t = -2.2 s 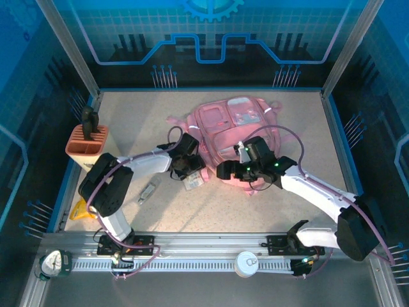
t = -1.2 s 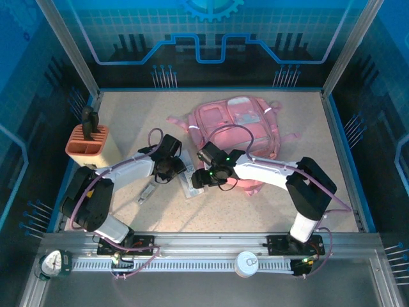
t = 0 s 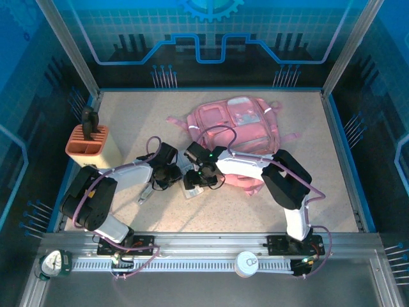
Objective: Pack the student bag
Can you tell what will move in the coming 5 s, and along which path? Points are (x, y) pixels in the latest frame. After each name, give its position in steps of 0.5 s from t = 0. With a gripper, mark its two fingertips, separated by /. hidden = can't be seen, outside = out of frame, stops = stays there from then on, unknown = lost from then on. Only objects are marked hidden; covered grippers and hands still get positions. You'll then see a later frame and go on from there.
ruler set in clear packet: (189, 173) (186, 174) (184, 174) (211, 167) (239, 160) (263, 156) (272, 162) (272, 161) (266, 159) (246, 145) (239, 139)
robot's left gripper: (177, 180)/(178, 179) (177, 180)/(178, 180) (177, 180)/(178, 179) (172, 160)/(177, 157) (192, 151)/(201, 152) (217, 146)/(228, 153) (228, 148)/(238, 161) (234, 148)/(234, 148) (229, 129)/(230, 130) stops
robot's right gripper: (189, 187)/(203, 185) (190, 191)/(196, 191) (191, 189)/(191, 189) (195, 179)/(196, 179) (238, 169)/(238, 169) (264, 175)/(264, 175) (269, 179)/(270, 179) (271, 179)/(272, 179) (265, 175)/(265, 175) (245, 160)/(246, 160) (238, 153)/(240, 154)

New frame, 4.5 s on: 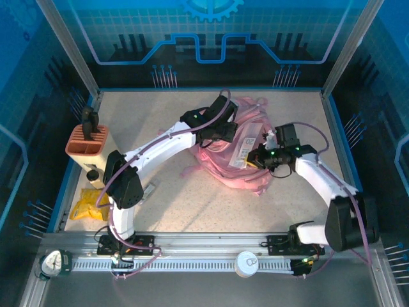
ruler set in clear packet: (246, 145) (239, 139) (236, 138) hidden hidden hidden hidden hidden hidden hidden hidden
robot's left gripper: (228, 130)/(229, 130) (227, 129)/(228, 129) (226, 128)/(226, 128) (226, 132)/(234, 133) (193, 139)/(206, 135) (189, 143)/(202, 135) (193, 143)/(201, 136) (196, 146)/(202, 140) (201, 141)/(201, 141) (208, 146)/(208, 146) (212, 146)/(212, 146)
robot's right gripper: (246, 160)/(246, 161) (238, 153)/(240, 154) (243, 150)/(252, 153) (254, 156)/(263, 160) (240, 167)/(249, 170) (232, 168)/(242, 172) (235, 167)/(245, 171) (235, 165)/(244, 170) (240, 159)/(250, 164) (248, 145)/(261, 151) (229, 166)/(241, 166)

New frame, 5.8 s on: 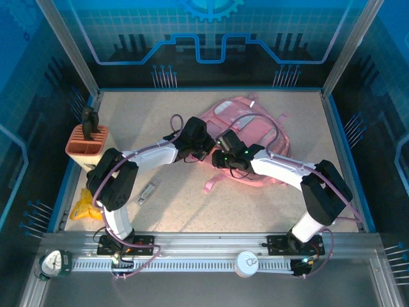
robot's left gripper: (214, 146)/(214, 146) (214, 146)/(214, 146) (215, 146)/(215, 146) (215, 146)/(215, 145) (215, 145)/(215, 145) (215, 145)/(215, 145) (217, 145)/(217, 145) (225, 151)/(225, 151) stops
robot's right gripper: (216, 159)/(222, 160) (216, 159)/(222, 159) (220, 158)/(220, 158) (223, 160)/(224, 160) (226, 164)/(226, 164) (222, 162)/(229, 162) (226, 158)/(231, 159) (233, 158)/(239, 160) (233, 161)/(239, 163) (235, 163)/(238, 164) (241, 166)/(242, 166)

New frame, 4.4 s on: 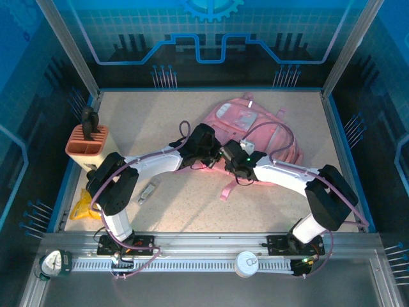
pink backpack: (249, 142) (248, 142) (247, 141) (245, 141) (240, 140) (236, 142) stops
robot's left gripper: (225, 153)/(225, 153) (224, 153)/(225, 153) (219, 151)/(219, 151) (216, 150)/(216, 150) (210, 148)/(210, 148) (198, 133)/(200, 130) (194, 157)/(200, 150) (216, 173)/(222, 167) (222, 168)/(222, 168) (213, 161)/(213, 160) (201, 150)/(201, 150)
robot's right gripper: (234, 163)/(238, 164) (240, 165)/(241, 165) (254, 176)/(254, 176) (248, 179)/(252, 179) (254, 178)/(255, 178) (239, 176)/(239, 176) (229, 179)/(229, 179) (229, 179)/(229, 179) (231, 179)/(232, 179) (248, 171)/(248, 171) (240, 175)/(240, 175)

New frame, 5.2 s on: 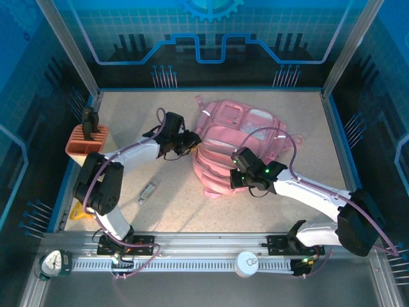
pink backpack: (236, 145) (236, 145) (236, 145) (231, 146) (226, 146) (223, 145) (221, 145) (221, 145) (219, 147) (218, 149) (217, 150)
robot's left gripper: (196, 146)/(200, 142) (209, 168)/(215, 160) (222, 169)/(224, 166) (208, 160)/(208, 159) (197, 154)/(197, 154) (193, 152)/(193, 152) (187, 153)/(197, 146) (192, 163)/(212, 155) (195, 166)/(217, 159) (203, 172)/(227, 167) (202, 172)/(226, 167)
robot's right gripper: (234, 177)/(235, 177) (234, 179)/(234, 179) (233, 179)/(234, 179) (239, 176)/(239, 176) (251, 165)/(251, 165) (254, 159)/(255, 159) (243, 154)/(252, 157) (235, 149)/(242, 151) (233, 151)/(233, 151) (229, 156)/(230, 156) (228, 155)/(228, 155)

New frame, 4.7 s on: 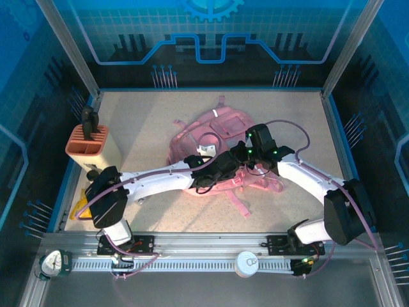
robot's left gripper: (203, 173)/(227, 168) (201, 172)/(224, 167) (197, 172)/(213, 168) (195, 175)/(218, 168) (198, 172)/(219, 164) (200, 170)/(209, 167) (202, 170)/(208, 168) (206, 169)/(206, 169) (203, 166)/(203, 166) (222, 167)/(222, 167) (233, 169)/(233, 169)
robot's right gripper: (228, 156)/(229, 156) (228, 154)/(228, 154) (226, 154)/(226, 154) (225, 154)/(226, 154) (225, 154)/(225, 154) (224, 153)/(224, 153) (223, 153)/(224, 154) (224, 153)/(224, 154) (226, 152)/(227, 152) (235, 139)/(237, 140) (242, 146)/(250, 152)

